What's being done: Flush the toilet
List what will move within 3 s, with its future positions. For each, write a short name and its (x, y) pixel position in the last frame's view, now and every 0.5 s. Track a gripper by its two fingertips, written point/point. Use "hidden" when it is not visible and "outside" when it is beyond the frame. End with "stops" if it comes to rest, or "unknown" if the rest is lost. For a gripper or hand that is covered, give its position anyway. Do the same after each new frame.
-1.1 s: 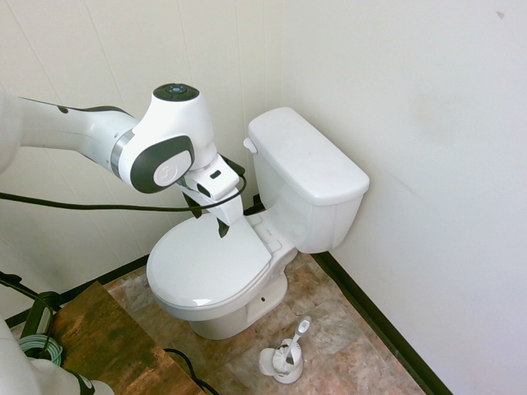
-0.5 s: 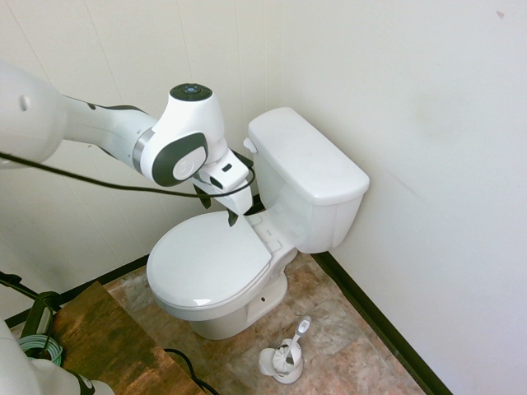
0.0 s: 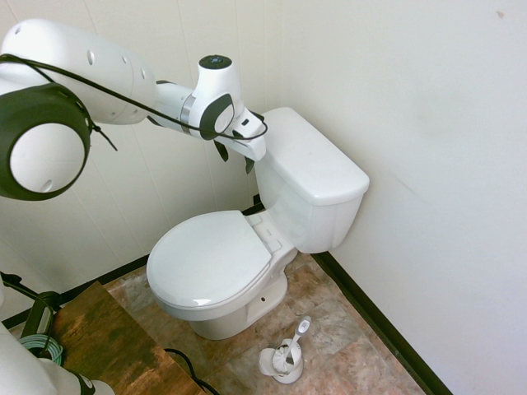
robot gripper: (226, 161)/(248, 174) (224, 153)/(246, 165) (227, 145)/(245, 154) (239, 142)/(249, 147) (245, 144)/(248, 144) (245, 147)/(247, 148) (245, 141)/(247, 141)

